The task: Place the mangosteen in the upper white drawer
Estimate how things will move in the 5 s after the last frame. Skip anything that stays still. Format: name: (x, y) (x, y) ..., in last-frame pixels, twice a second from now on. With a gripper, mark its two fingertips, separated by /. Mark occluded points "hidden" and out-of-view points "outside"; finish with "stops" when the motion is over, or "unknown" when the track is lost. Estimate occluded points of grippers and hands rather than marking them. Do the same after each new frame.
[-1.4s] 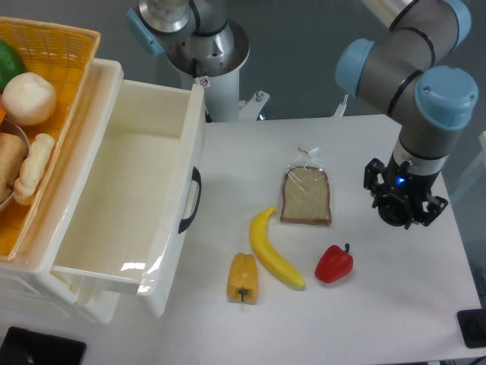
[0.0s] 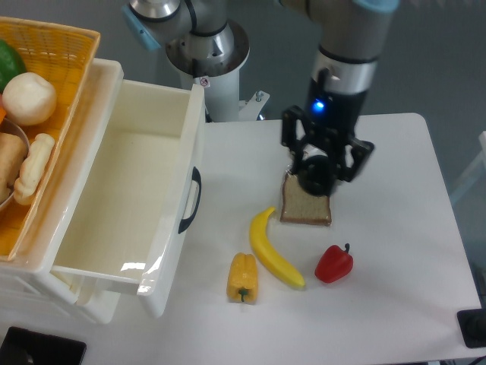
dark round mangosteen: (316, 176) (233, 170) (156, 160) (135, 165) (131, 179) (126, 185) (139, 199) (152, 214) stops
gripper: (313, 184)/(311, 183) (228, 177)/(226, 176) (150, 164)/(148, 163) (132, 170)/(130, 167) (126, 185)/(125, 182) (125, 195)/(119, 181) (134, 208)/(116, 166) (149, 203)/(125, 162) (242, 204)/(201, 172) (324, 219)/(280, 194) (369, 227)/(328, 207)

